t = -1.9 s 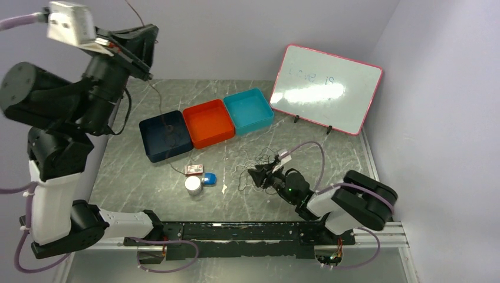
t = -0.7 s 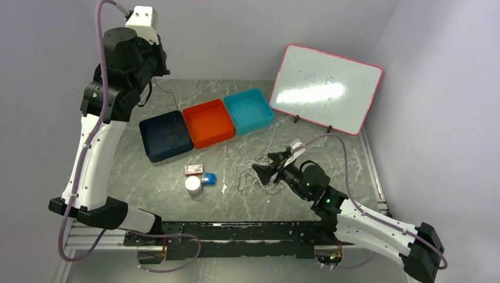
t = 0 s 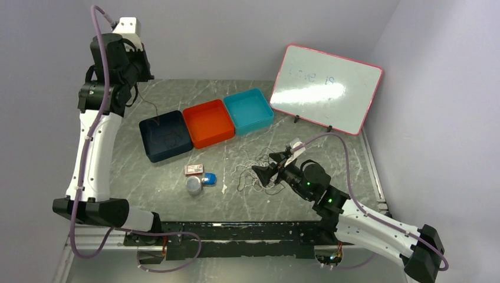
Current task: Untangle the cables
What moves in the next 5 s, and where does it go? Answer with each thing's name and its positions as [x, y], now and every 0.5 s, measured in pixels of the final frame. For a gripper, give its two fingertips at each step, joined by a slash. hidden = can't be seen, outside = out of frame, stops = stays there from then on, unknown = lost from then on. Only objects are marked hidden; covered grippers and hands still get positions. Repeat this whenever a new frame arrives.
thin brown cable: [162, 129] [164, 136] [166, 139] [167, 140] [167, 140] [167, 140] [167, 140] hidden [167, 140] stops
robot's left gripper: [149, 64]/[149, 64] [155, 88]/[155, 88] [160, 114]/[161, 114] [168, 123]/[169, 123] [162, 128]/[173, 126] [159, 126]/[173, 123] [183, 139]/[196, 139] [218, 168]/[228, 170] [237, 186]/[245, 190] [243, 185]/[248, 187] [247, 175]/[247, 175]
robot's right gripper: [253, 166]/[269, 154] [253, 166]/[269, 155] [253, 168]/[269, 156] [253, 170]/[268, 159] [253, 171]/[268, 160] [253, 171]/[269, 160] [259, 162]/[278, 156] [261, 168]/[280, 167] stops

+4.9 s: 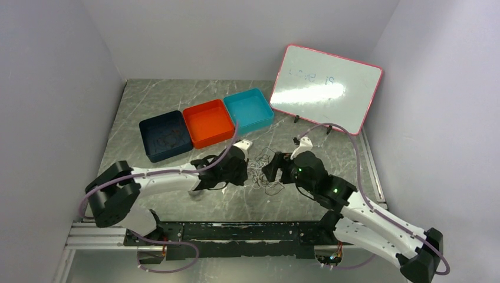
thin brown cable: [259, 178] [257, 171] [251, 165] [250, 160] [250, 153] [251, 141] [247, 124] [241, 103] [225, 87] [197, 83] [160, 80]
robot's left gripper: [247, 177]/[247, 177] [246, 155]/[246, 155] [246, 142]/[246, 142] [249, 138]/[249, 138] [248, 129]/[248, 129] [246, 103]/[246, 103] [241, 83]/[241, 84] [225, 51]/[225, 51] [196, 30]/[196, 30] [163, 21]/[164, 22] [84, 8]/[85, 8]
robot's right gripper: [263, 168]/[281, 167] [263, 164]/[279, 154] [248, 165]/[262, 147] [237, 154]/[249, 138] [237, 145]/[241, 141] [245, 155]/[247, 153] [252, 163]/[254, 161] [256, 164]/[258, 163] [264, 163]/[268, 162] [265, 162]/[271, 161] [268, 164]/[276, 164]

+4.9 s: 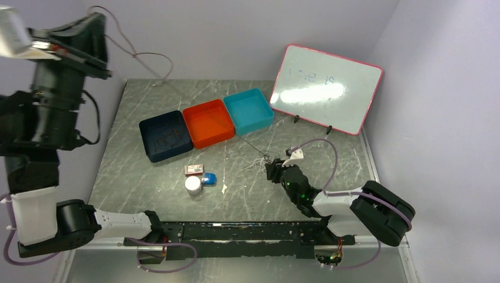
thin brown cable: [164, 81] [131, 78] [127, 78] [97, 80] [110, 89] [141, 95] [180, 96] [193, 98] [197, 100] [201, 102] [199, 109]
tangled white cable: [260, 163] [266, 160] [273, 156] [276, 158] [271, 159] stops
robot's left gripper: [98, 11]/[98, 11] [45, 4]/[46, 4] [32, 8]/[32, 8] outside [37, 16]/[38, 16] [107, 26]/[108, 26] [175, 45]/[175, 45] [186, 49]/[186, 49] [195, 55]/[195, 55] [191, 56]/[191, 56] [188, 57]/[188, 57]
robot's right gripper: [267, 163]/[275, 163] [276, 164]/[279, 164] [289, 163]/[289, 163] [291, 168]/[291, 168] [282, 162]/[288, 163] [280, 155]/[290, 153] [257, 157]/[265, 148] [232, 168]/[236, 154] [222, 163]/[226, 150] [213, 168]/[216, 155] [212, 164]/[214, 156]

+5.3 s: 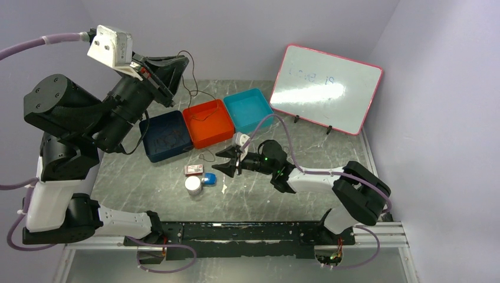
thin brown cable: [198, 111] [199, 109] [204, 125] [218, 156] [223, 182] [217, 192] [225, 184] [213, 195] [197, 207] [196, 208] [192, 207]
robot's left gripper: [187, 57]/[187, 57] [187, 57]/[187, 57] [191, 76]/[191, 76] [225, 133]/[225, 134] [233, 151]/[233, 151] [205, 147]/[214, 151] [192, 150]/[205, 151] [168, 149]/[179, 146] [170, 148]/[183, 146] [180, 162]/[195, 158] [180, 159]/[195, 156]
robot's right gripper: [212, 166]/[215, 155] [213, 161]/[214, 158] [223, 158]/[223, 158] [233, 151]/[233, 151] [241, 150]/[241, 150] [252, 145]/[252, 145] [260, 134]/[260, 134] [217, 178]/[217, 178] [193, 203]/[194, 202] [199, 198]/[207, 189] [211, 203]/[217, 189]

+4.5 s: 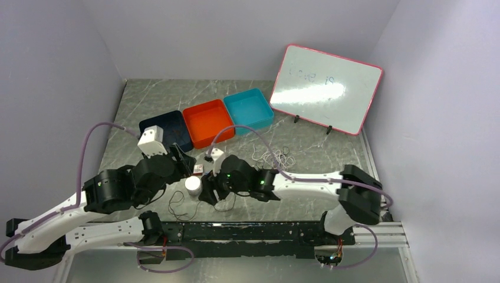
thin brown cable: [196, 208] [192, 207] [188, 208] [184, 207] [184, 206] [205, 196] [221, 189] [231, 188] [239, 188] [246, 190] [253, 191]
robot's left gripper: [180, 162]/[195, 159] [179, 158]/[195, 155] [174, 150]/[189, 148] [170, 149]/[184, 148] [169, 150]/[182, 148] [169, 150]/[182, 148] [171, 152]/[185, 150] [187, 157]/[202, 156] [201, 170]/[217, 171] [219, 178]/[238, 181] [231, 179]/[248, 182]
robot's right gripper: [199, 197]/[208, 188] [211, 204]/[217, 191] [188, 218]/[186, 203] [180, 222]/[177, 210] [180, 213]/[180, 212] [188, 193]/[188, 193] [220, 185]/[220, 185] [233, 183]/[233, 183] [246, 183]/[246, 183] [263, 193]/[263, 193] [264, 195]/[264, 195]

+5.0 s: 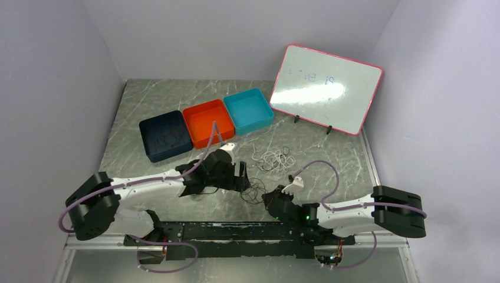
thin brown cable: [253, 191] [252, 191] [253, 193] [253, 195] [253, 196] [245, 196] [236, 175] [219, 149] [182, 127] [173, 129] [166, 131]
robot's left gripper: [232, 181]/[249, 185] [235, 188]/[251, 194] [241, 187]/[255, 192] [248, 189]/[257, 192] [251, 191]/[251, 191] [236, 187]/[236, 187] [232, 169]/[232, 169] [216, 130]/[216, 130] [176, 106]/[176, 106] [154, 108]/[154, 108] [160, 123]/[160, 123]
robot's right gripper: [263, 195]/[264, 195] [261, 195]/[261, 195] [260, 195]/[260, 195] [259, 195]/[259, 195] [259, 194]/[260, 194] [258, 189]/[266, 190] [263, 188]/[272, 189] [263, 189]/[272, 189] [258, 189]/[269, 187] [252, 186]/[264, 182] [251, 188]/[263, 183]

